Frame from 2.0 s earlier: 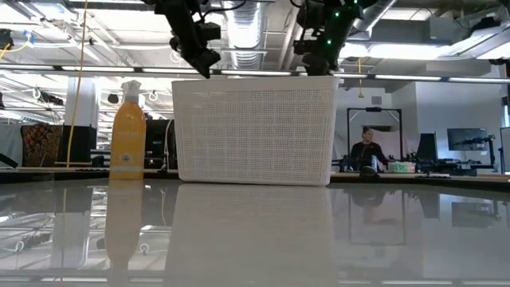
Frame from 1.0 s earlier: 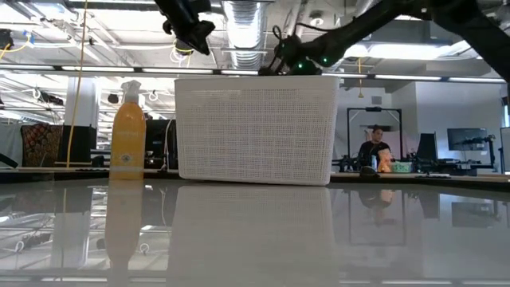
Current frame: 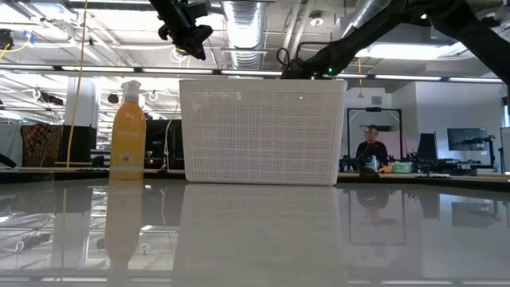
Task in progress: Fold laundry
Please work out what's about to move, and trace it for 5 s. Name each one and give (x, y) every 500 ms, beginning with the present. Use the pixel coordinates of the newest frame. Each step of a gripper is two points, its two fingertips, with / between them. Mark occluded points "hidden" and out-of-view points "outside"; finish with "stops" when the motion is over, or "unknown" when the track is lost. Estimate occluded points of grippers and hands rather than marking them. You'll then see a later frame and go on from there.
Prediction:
robot's left gripper: (202, 57)/(207, 59) (201, 60)/(205, 61) (200, 63)/(204, 64) (202, 63)/(206, 64) (202, 63)/(207, 63) (219, 20)/(220, 15) (207, 9)/(207, 8) (175, 60)/(175, 60) (152, 77)/(152, 77) (138, 83)/(138, 83) (138, 85)/(138, 85)
robot's right gripper: (269, 138)/(269, 138) (255, 89)/(256, 89) (253, 111)/(253, 111) (259, 129)/(259, 129) (269, 100)/(273, 100) (298, 52)/(298, 59) (322, 20)/(321, 22) (364, 75)/(363, 76) (387, 93)/(387, 94) (412, 100)/(411, 100) (414, 82)/(413, 83)

